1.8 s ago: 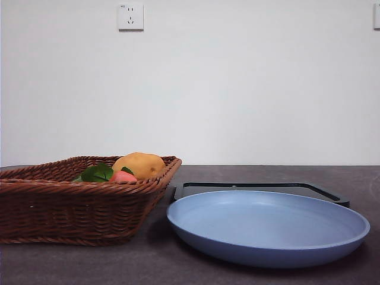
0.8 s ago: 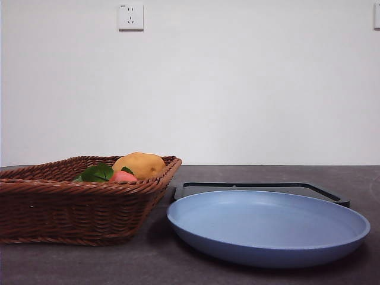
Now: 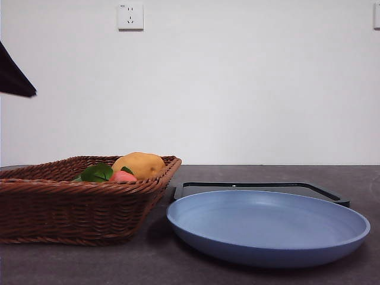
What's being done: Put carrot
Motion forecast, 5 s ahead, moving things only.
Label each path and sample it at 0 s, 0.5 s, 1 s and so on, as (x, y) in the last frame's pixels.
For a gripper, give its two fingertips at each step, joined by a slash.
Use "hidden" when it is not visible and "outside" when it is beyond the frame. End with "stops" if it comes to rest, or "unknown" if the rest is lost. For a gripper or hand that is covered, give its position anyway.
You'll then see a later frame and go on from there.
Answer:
toy carrot with green leaves: (112, 188) (112, 188) (112, 188) (112, 187) (114, 186) (116, 184) (144, 137) (228, 62) (289, 145) (285, 148) (262, 165)
blue plate: (268, 228) (268, 228) (269, 227) (292, 207) (305, 197) (315, 190) (314, 189) (306, 183) (295, 176) (278, 165) (254, 175)
left gripper: (36, 92)/(33, 96) (62, 78)/(43, 103) (68, 75)/(48, 101) (111, 99)/(80, 125) (126, 146)/(95, 163) (132, 185)/(104, 193) (147, 146)/(126, 153) (243, 69)/(224, 84) (297, 137)/(268, 148) outside outside
right gripper: outside (355, 169)/(359, 170) (338, 225)/(357, 228) (370, 201)/(378, 208) outside outside outside outside (376, 170)/(379, 177) (348, 162)/(353, 165) (307, 172)/(314, 174)

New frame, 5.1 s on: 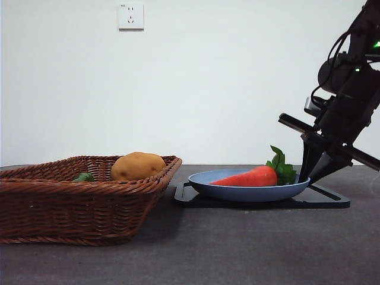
left gripper: outside outside (139, 14)/(137, 15) (67, 35)/(64, 37) (24, 31)/(21, 34) outside outside outside outside outside outside
right gripper: (299, 183)/(306, 185) (297, 170)/(320, 179) (315, 100)/(318, 101) (322, 59)/(325, 61) (329, 45)/(331, 48) (330, 55)/(333, 58) (333, 55)/(335, 59) stops

